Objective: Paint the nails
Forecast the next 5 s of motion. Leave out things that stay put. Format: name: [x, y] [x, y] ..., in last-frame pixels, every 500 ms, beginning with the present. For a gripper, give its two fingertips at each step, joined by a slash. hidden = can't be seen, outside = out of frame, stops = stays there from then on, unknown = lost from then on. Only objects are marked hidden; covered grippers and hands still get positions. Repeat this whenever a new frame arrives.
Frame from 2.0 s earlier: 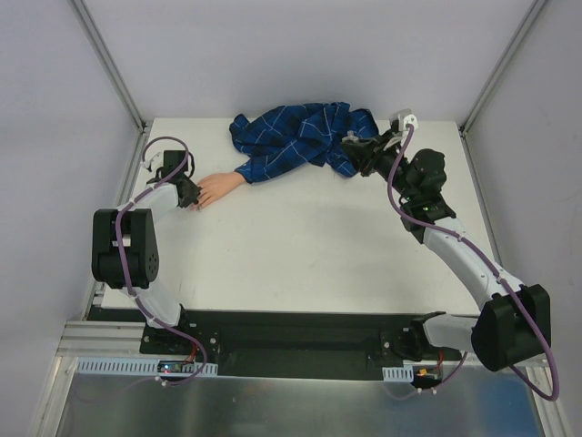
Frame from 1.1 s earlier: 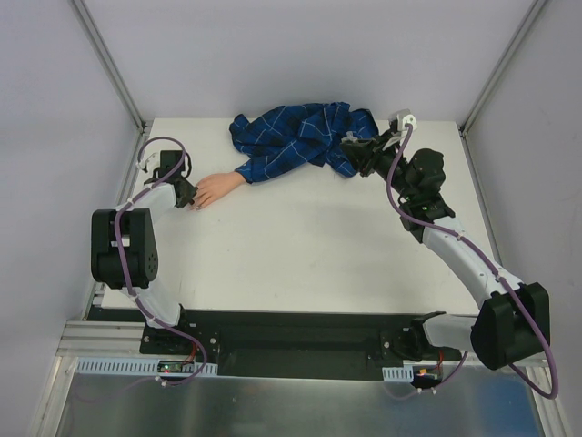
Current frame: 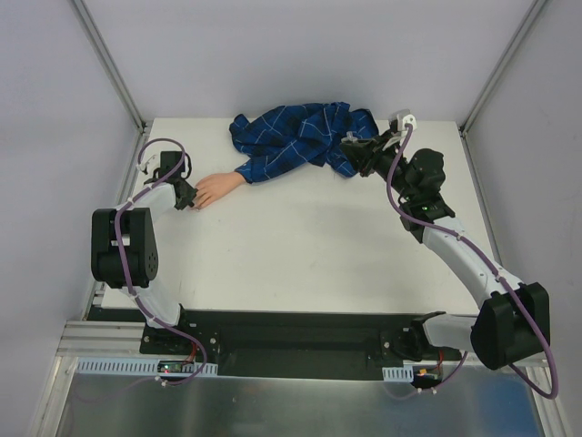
clear nail polish bottle: [351, 141] [351, 141] [350, 141] [350, 142] [349, 142] [351, 145] [359, 160] [376, 211] [364, 226] [336, 226] [332, 220]
black nail polish brush cap: [191, 203] [194, 203] [195, 203] [195, 202] [195, 201] [193, 196] [196, 195] [260, 211] [298, 206] [313, 193] [315, 193]
robot's left gripper: [186, 201]/[189, 199] [188, 201]/[191, 198] [190, 199]/[192, 198] [191, 198]/[193, 196] [192, 198]/[194, 196] [189, 193]/[191, 191] [196, 187]/[198, 185] [265, 202]/[268, 203] [299, 196]/[301, 198] [315, 184]/[316, 186] [316, 184]/[317, 186]
robot's right gripper: [342, 144]/[346, 142] [342, 144]/[346, 142] [342, 145]/[346, 142] [341, 145]/[346, 143] [341, 145]/[345, 143] [341, 145]/[345, 143] [353, 166]/[357, 163] [371, 224]/[375, 220] [354, 232]/[356, 228] [326, 231]/[328, 226] [321, 224]/[324, 219]

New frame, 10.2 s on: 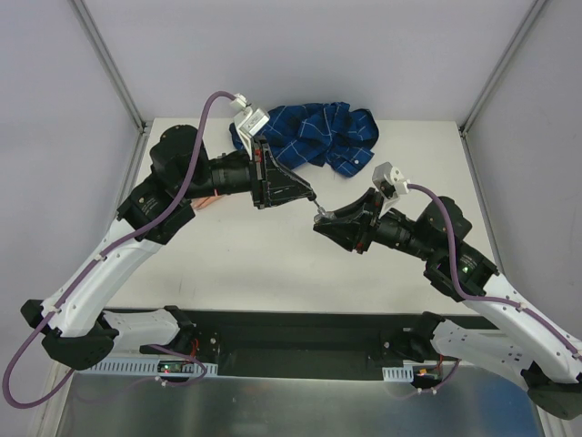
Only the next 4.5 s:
clear nail polish bottle: [325, 218] [325, 218] [325, 218] [323, 217] [323, 216] [323, 214] [320, 204] [316, 190] stops
black nail polish brush cap: [311, 196] [312, 197] [313, 199] [314, 200] [315, 201] [315, 201] [314, 193] [311, 178] [310, 181] [311, 176]
robot's left gripper: [312, 187]/[313, 189] [313, 187]/[314, 190] [315, 190]/[316, 192] [316, 193]/[317, 195] [315, 191]/[317, 194] [316, 195]/[317, 197] [317, 185]/[318, 187] [315, 175]/[316, 178] [314, 181]/[315, 184] [299, 184]/[307, 202]
robot's right gripper: [315, 224]/[317, 218] [315, 223]/[317, 218] [315, 223]/[317, 218] [313, 223]/[315, 218] [313, 223]/[316, 217] [313, 220]/[316, 214] [309, 205]/[312, 199] [305, 192]/[308, 187] [304, 200]/[307, 194] [306, 194]/[309, 187]

